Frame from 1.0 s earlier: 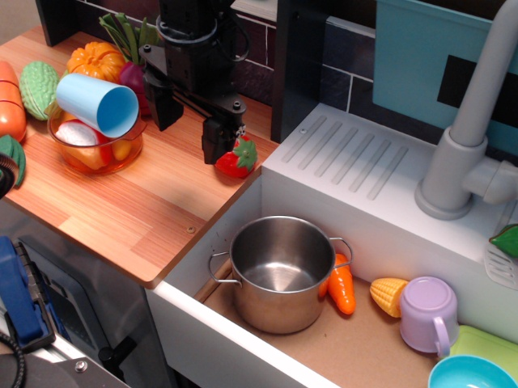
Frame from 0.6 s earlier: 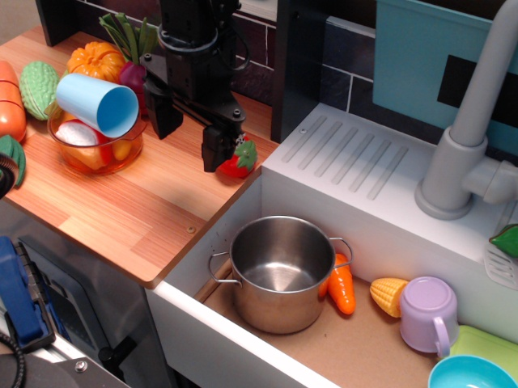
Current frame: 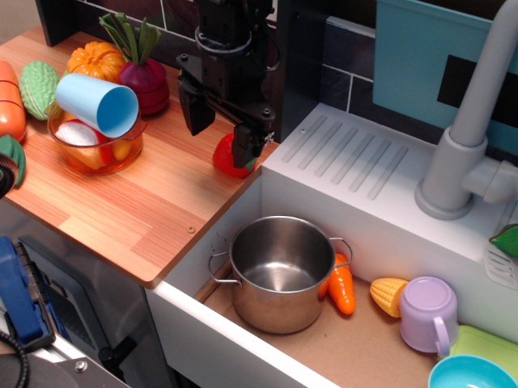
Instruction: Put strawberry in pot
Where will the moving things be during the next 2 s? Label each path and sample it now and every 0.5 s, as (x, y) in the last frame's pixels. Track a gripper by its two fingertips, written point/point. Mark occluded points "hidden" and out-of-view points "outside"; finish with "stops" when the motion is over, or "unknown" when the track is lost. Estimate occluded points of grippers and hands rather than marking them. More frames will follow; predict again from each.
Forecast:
red toy strawberry: (235, 156) (236, 156) (240, 156) (285, 172) (295, 202)
black robot gripper: (199, 131)/(243, 164) (210, 133)/(249, 165) (222, 152)/(258, 172) (264, 167)/(308, 191) (271, 200)/(325, 222)

